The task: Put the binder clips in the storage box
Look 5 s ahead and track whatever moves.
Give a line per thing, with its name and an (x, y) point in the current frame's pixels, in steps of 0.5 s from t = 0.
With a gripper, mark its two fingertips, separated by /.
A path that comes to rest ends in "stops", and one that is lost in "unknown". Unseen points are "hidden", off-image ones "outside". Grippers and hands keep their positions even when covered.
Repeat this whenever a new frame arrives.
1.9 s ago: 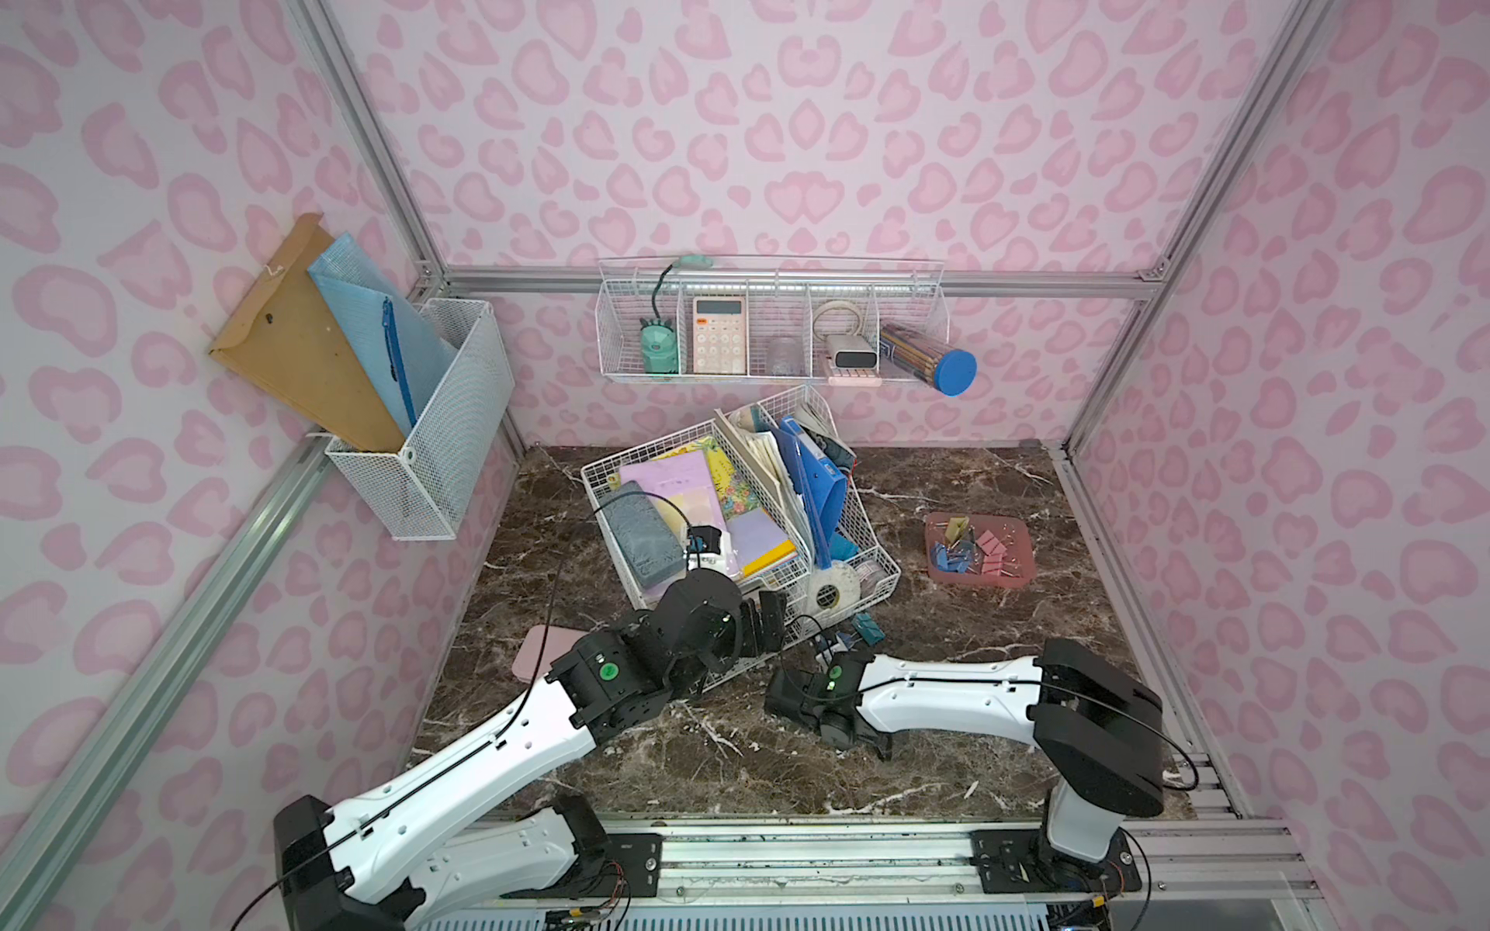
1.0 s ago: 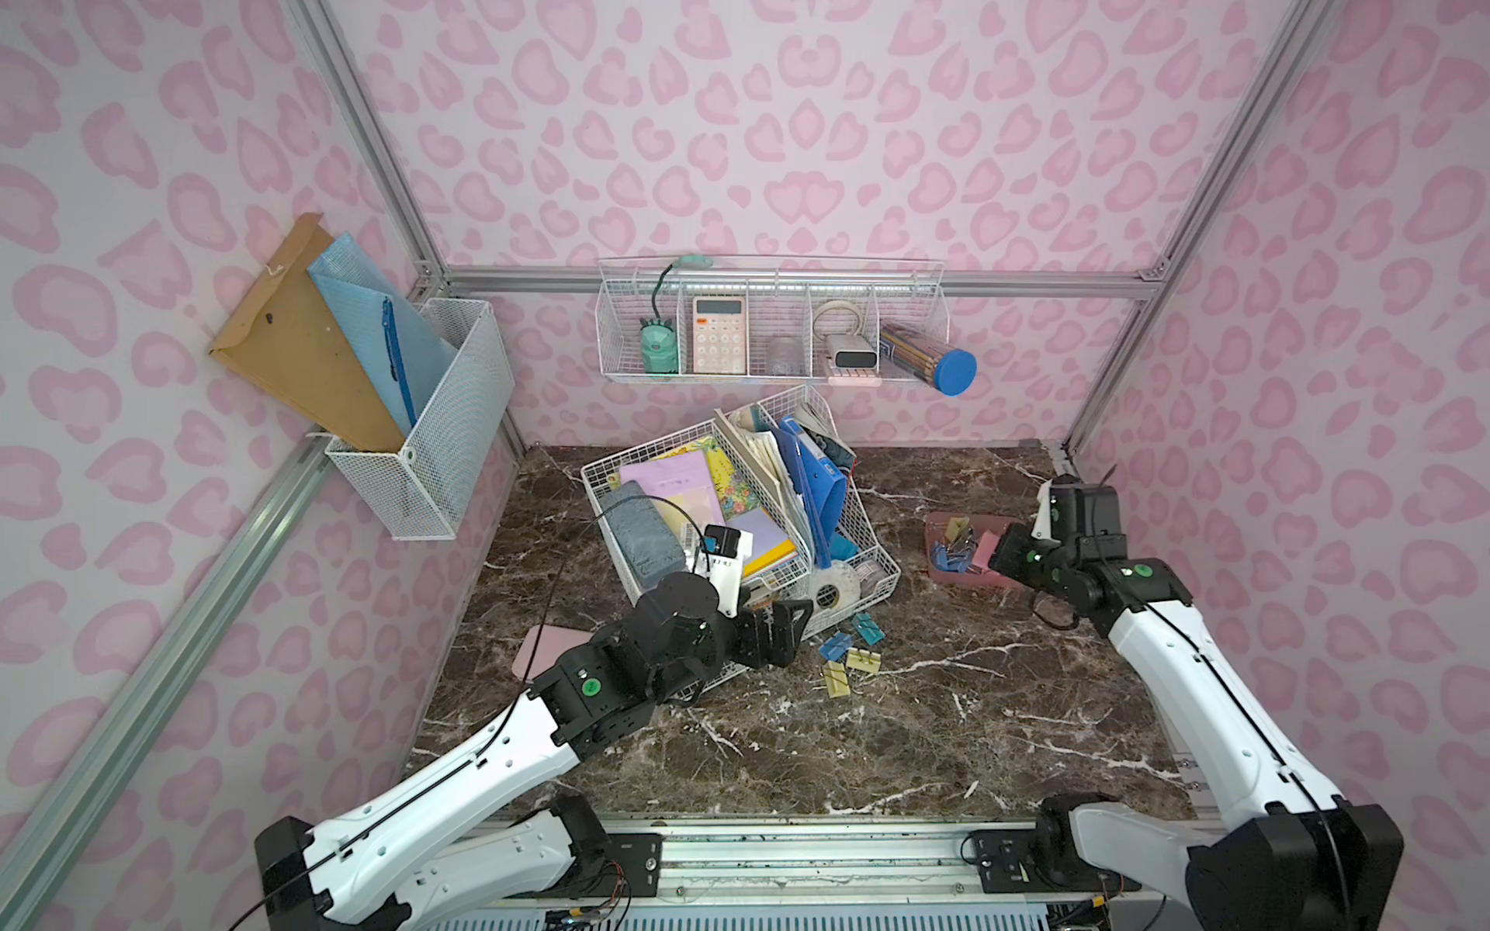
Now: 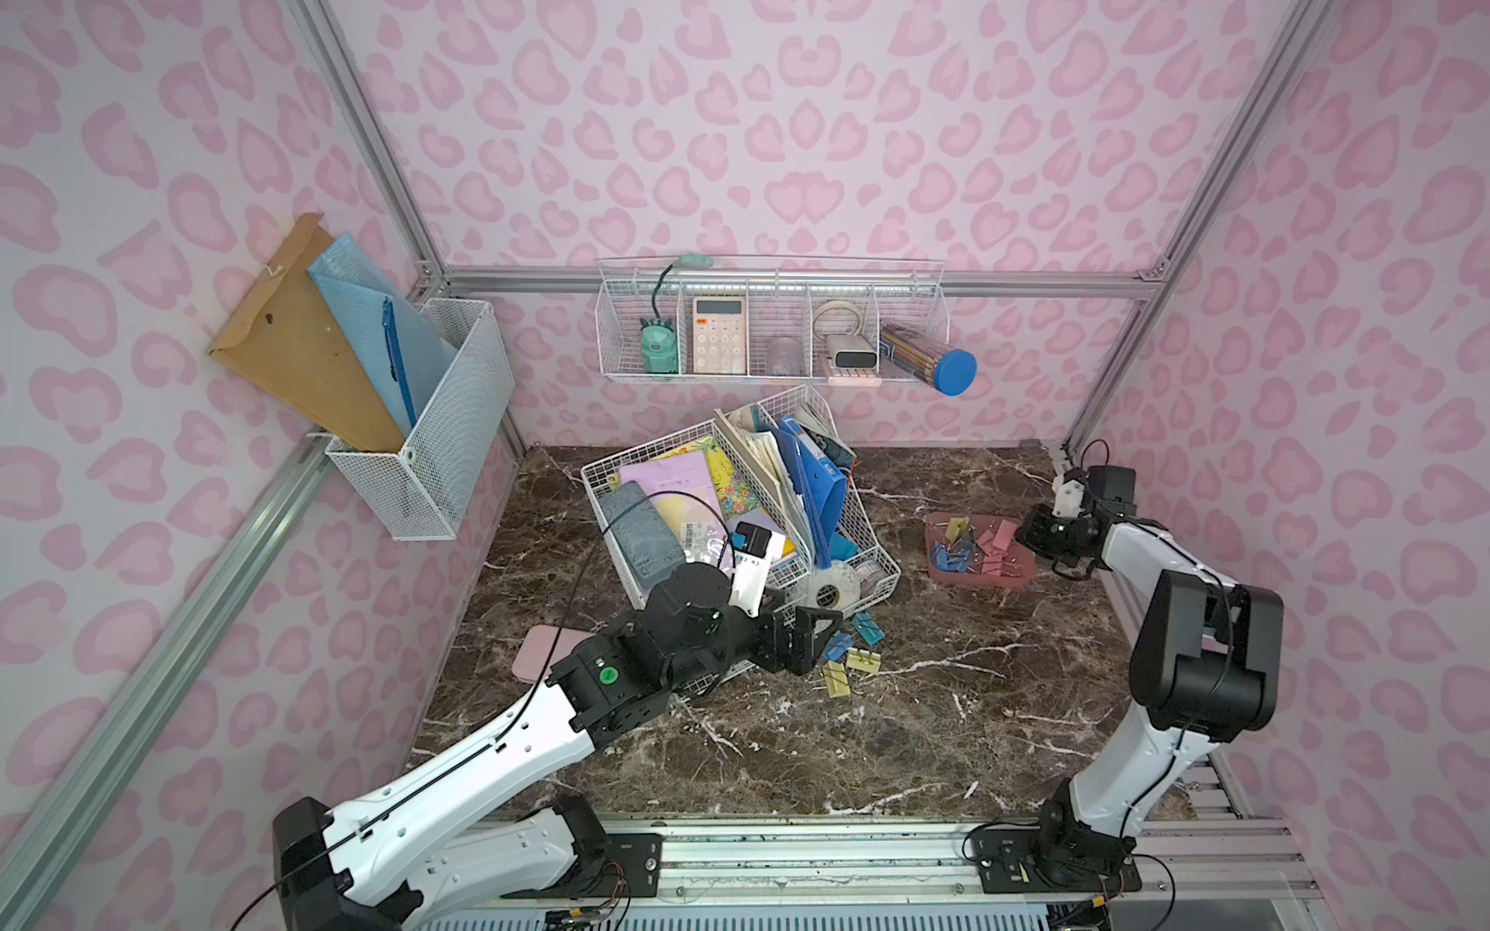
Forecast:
teal binder clip: (868, 628) (868, 628) (868, 628) (868, 628) hidden hidden hidden (1015, 537) (1002, 545) stops
robot's left gripper: (785, 596)/(840, 616) (784, 596)/(840, 615) (783, 594)/(839, 613) (759, 592)/(817, 606) stops
robot's right gripper: (1017, 532)/(1019, 533) (993, 532)/(1003, 537) (1002, 514)/(1017, 520) (859, 611)/(872, 611) (853, 622)/(864, 619) (867, 616)/(871, 615) (922, 586)/(925, 586) (1028, 532)/(1030, 534) (1020, 540)/(1022, 541) (1009, 536)/(1022, 546) (1004, 532)/(1023, 545)

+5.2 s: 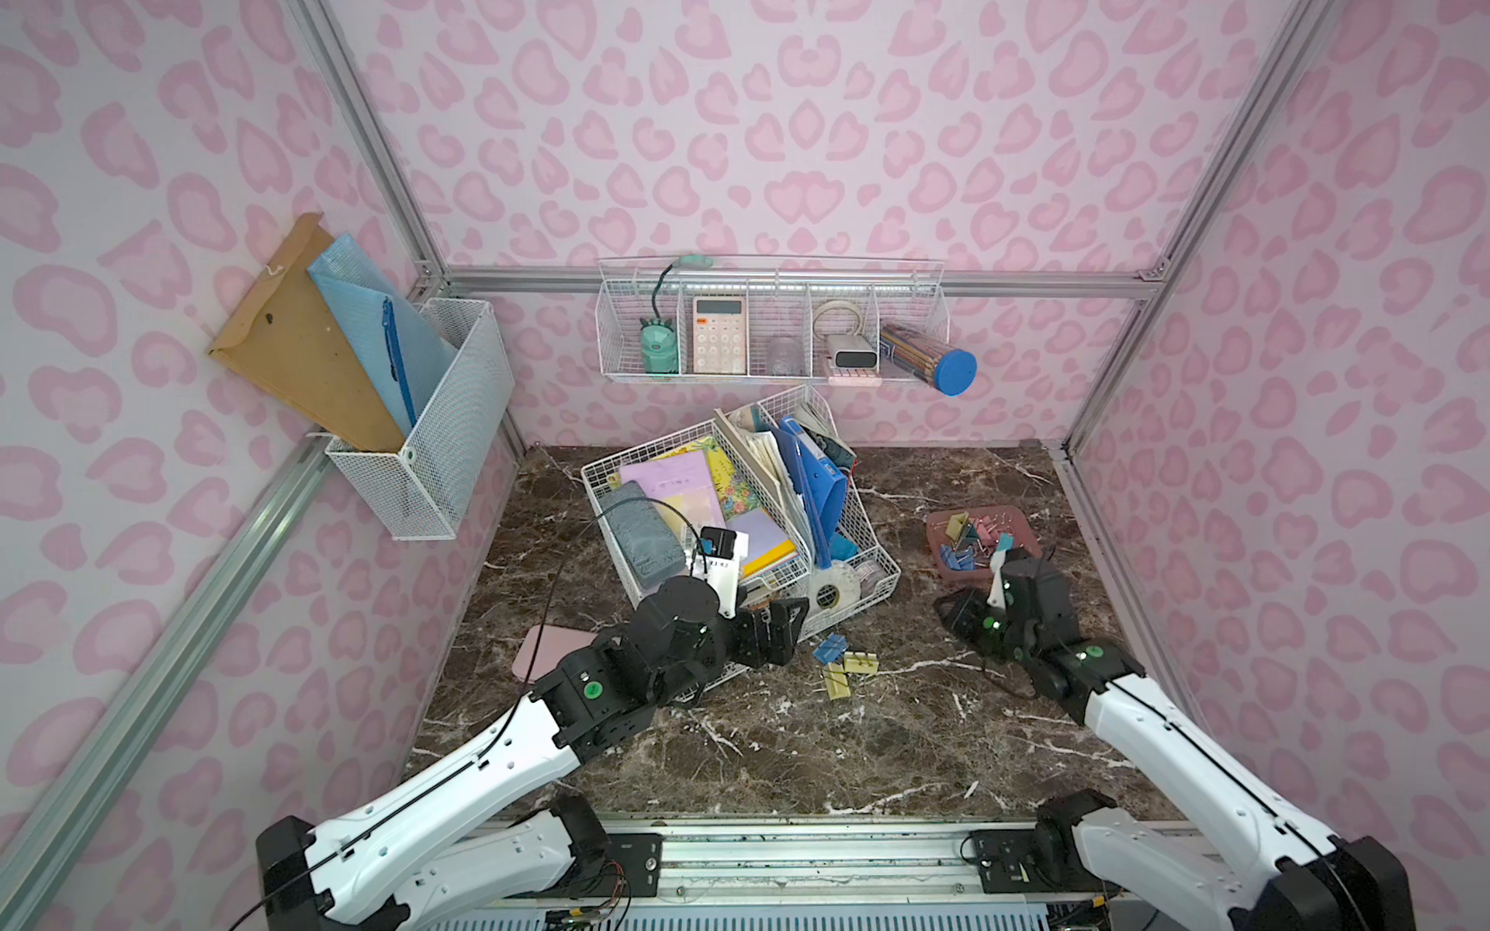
yellow binder clip: (859, 663) (859, 663) (859, 663) (859, 665) (866, 655) (923, 580) (1003, 491) hidden hidden (945, 533) (940, 533)
robot's left gripper: (746, 593)/(805, 603) (728, 602)/(787, 604) (723, 600)/(782, 602) (720, 603)/(779, 604) (720, 601)/(780, 602) (721, 601)/(781, 602) (729, 595)/(789, 599) (730, 596)/(790, 599) (728, 594)/(789, 597) (765, 598)/(819, 609) (796, 667)/(823, 673)
robot's right gripper: (936, 601)/(950, 612) (872, 668)/(879, 693) (876, 650)/(880, 675) (861, 657)/(864, 675) (866, 662)/(866, 663) (934, 580)/(936, 582) (995, 502)/(996, 503) (959, 529)/(961, 529) (954, 536)/(960, 537) (969, 507)/(991, 510) (995, 518)/(1017, 527)

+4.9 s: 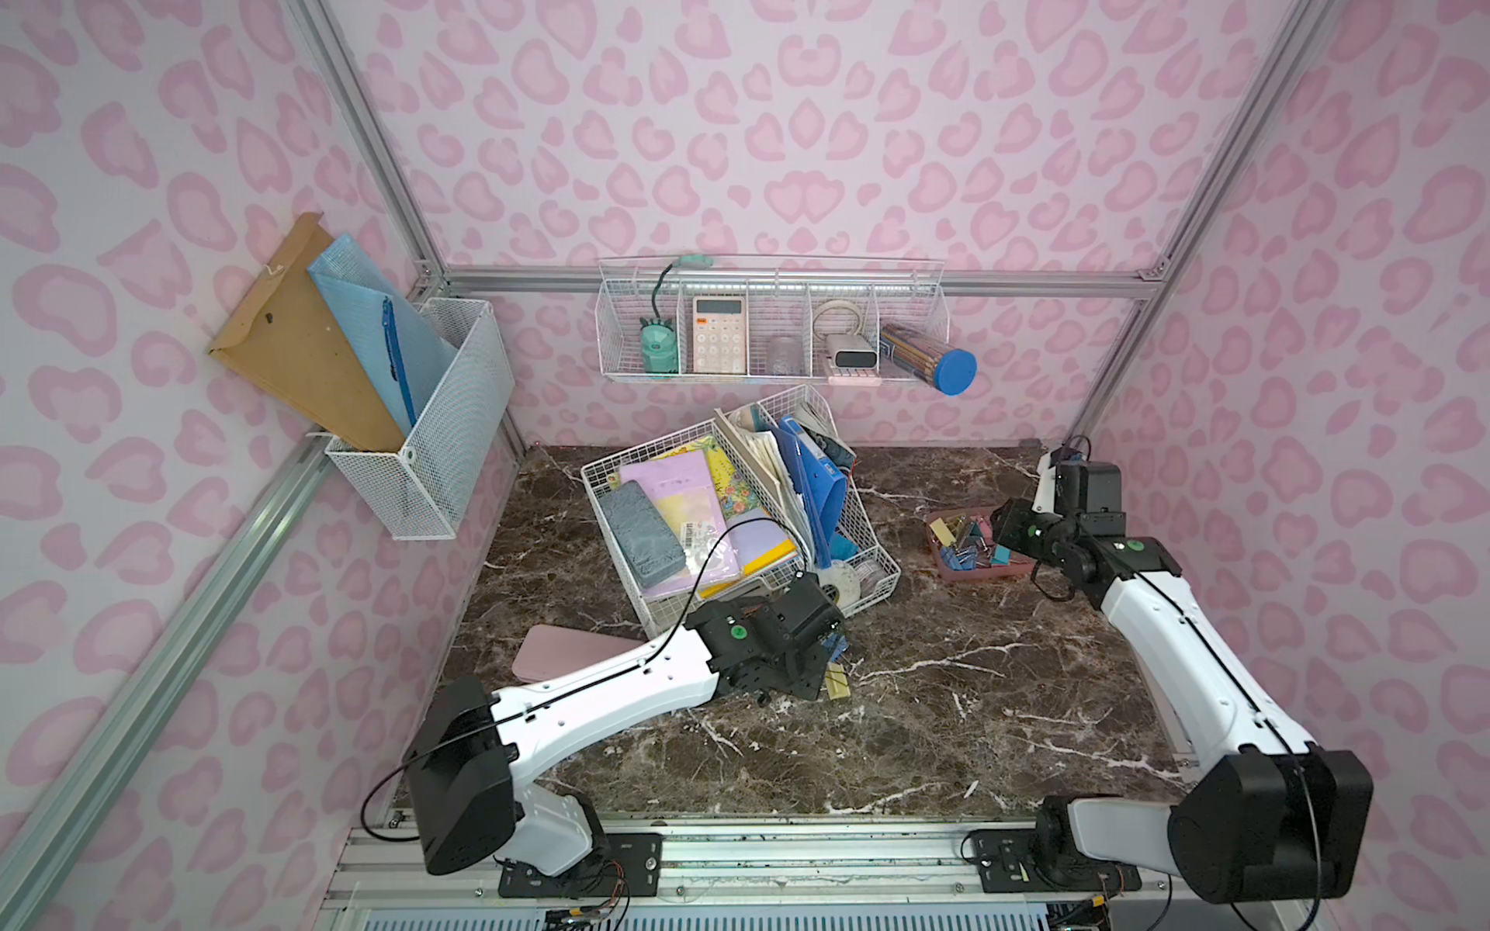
yellow binder clip: (836, 680) (836, 680) (832, 680) hidden (834, 687) (879, 621) (940, 533) hidden hidden (968, 542) (968, 542)
robot's left gripper: (791, 664)/(820, 672) (803, 671)/(835, 676) (806, 673)/(826, 677) (809, 674)/(835, 679) (830, 676)/(841, 679) (860, 669)/(862, 669) (932, 539)/(934, 539) (964, 516)/(965, 516) (965, 529)/(975, 530) (969, 500)/(1021, 507) (927, 449)/(991, 460)
robot's right gripper: (992, 515)/(1014, 524) (997, 514)/(1019, 524) (1000, 509)/(1022, 519) (1004, 509)/(1025, 519) (999, 511)/(1022, 521) (1001, 508)/(1023, 519) (1028, 505)/(1064, 531) (1050, 528)/(1087, 563) (1051, 520)/(1087, 554) (1047, 521)/(1083, 555) (1015, 520)/(1049, 552)

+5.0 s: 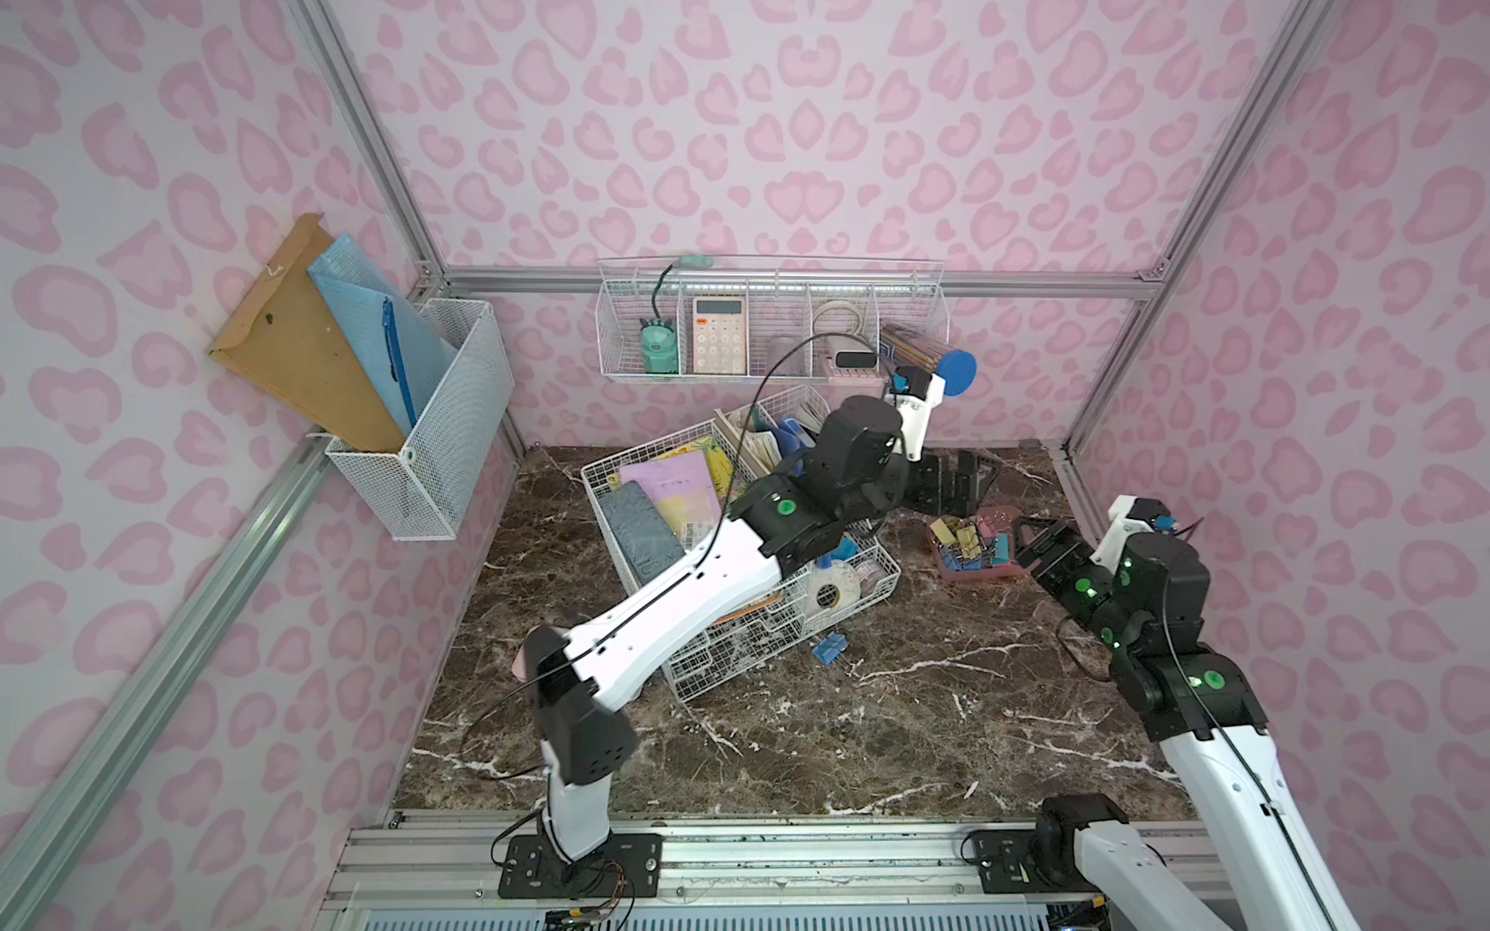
blue binder clip: (829, 647) (829, 647) (830, 649) (831, 651) (865, 629) (943, 566) (1011, 530) stops
robot's left gripper: (927, 449)/(991, 460) (733, 572)/(796, 585) (727, 631)/(788, 647) (734, 632)/(796, 650) (736, 633)/(798, 651) (748, 626)/(811, 647) (746, 627)/(808, 648) (743, 627)/(804, 648) (745, 627)/(806, 648) (740, 631)/(800, 653) (610, 609)/(685, 615)
robot's right gripper: (1015, 520)/(1049, 552) (845, 641)/(883, 672) (836, 640)/(861, 667) (839, 646)/(848, 656) (849, 637)/(850, 639) (948, 569)/(949, 570) (1034, 518)/(1036, 519) (1034, 514)/(1036, 514) (1017, 533)/(1018, 534) (1017, 514)/(1042, 521) (1028, 529)/(1092, 550)

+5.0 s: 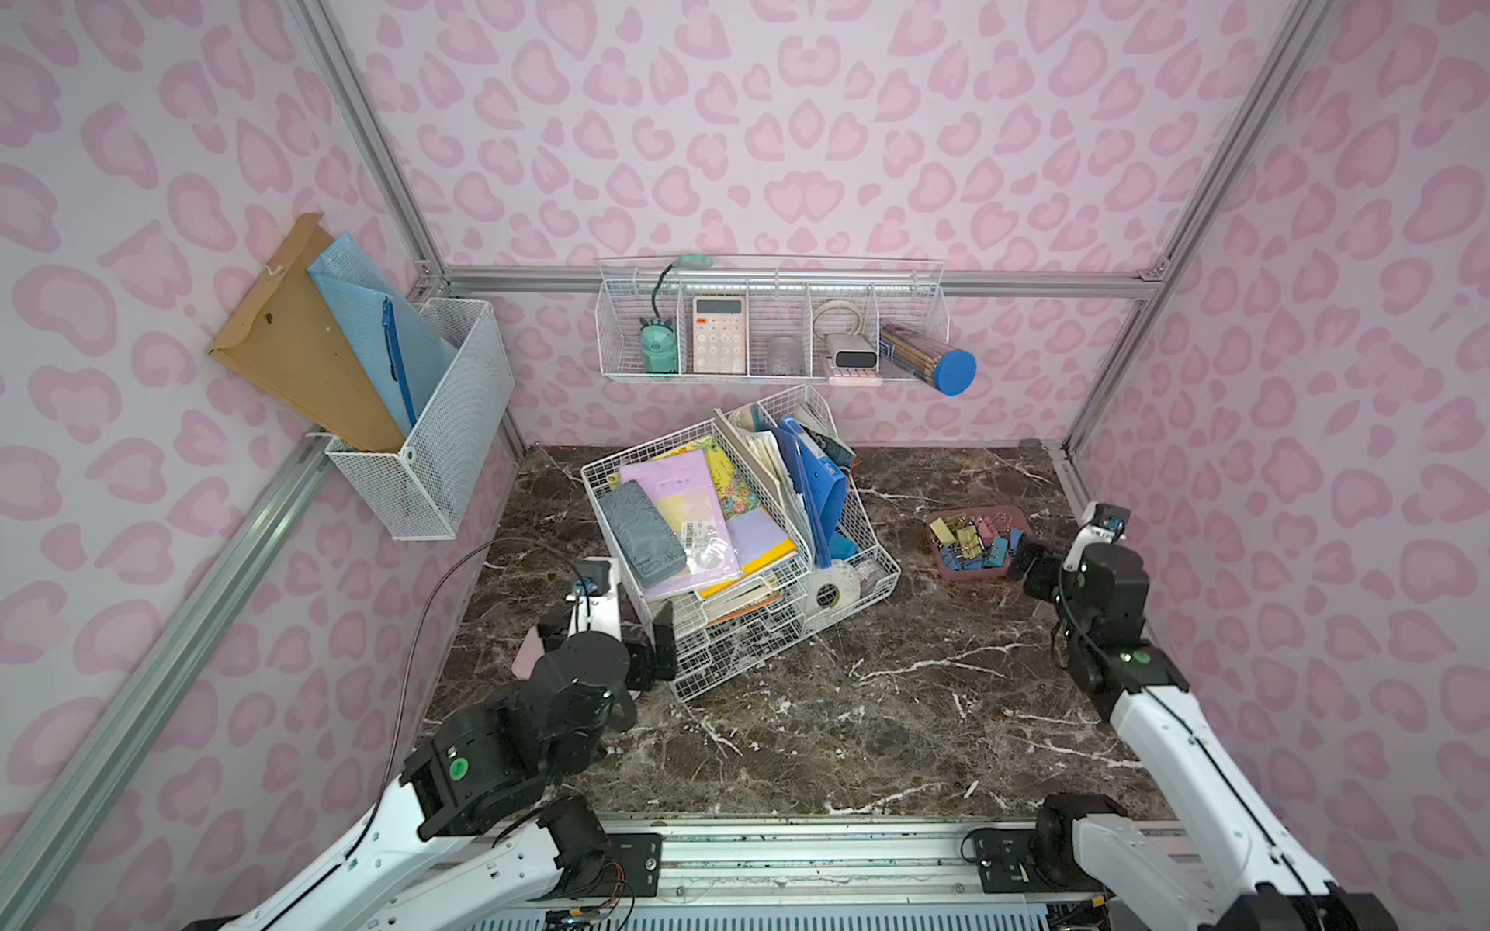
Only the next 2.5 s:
robot's left gripper: (593, 610)/(669, 613) (501, 627)/(565, 600) (523, 598)/(579, 578) (551, 608)/(604, 592) (569, 604)/(621, 593) (562, 597)/(615, 584)
robot's right gripper: (1025, 537)/(1090, 557) (1002, 593)/(1068, 606) (1003, 570)/(1068, 579) stops

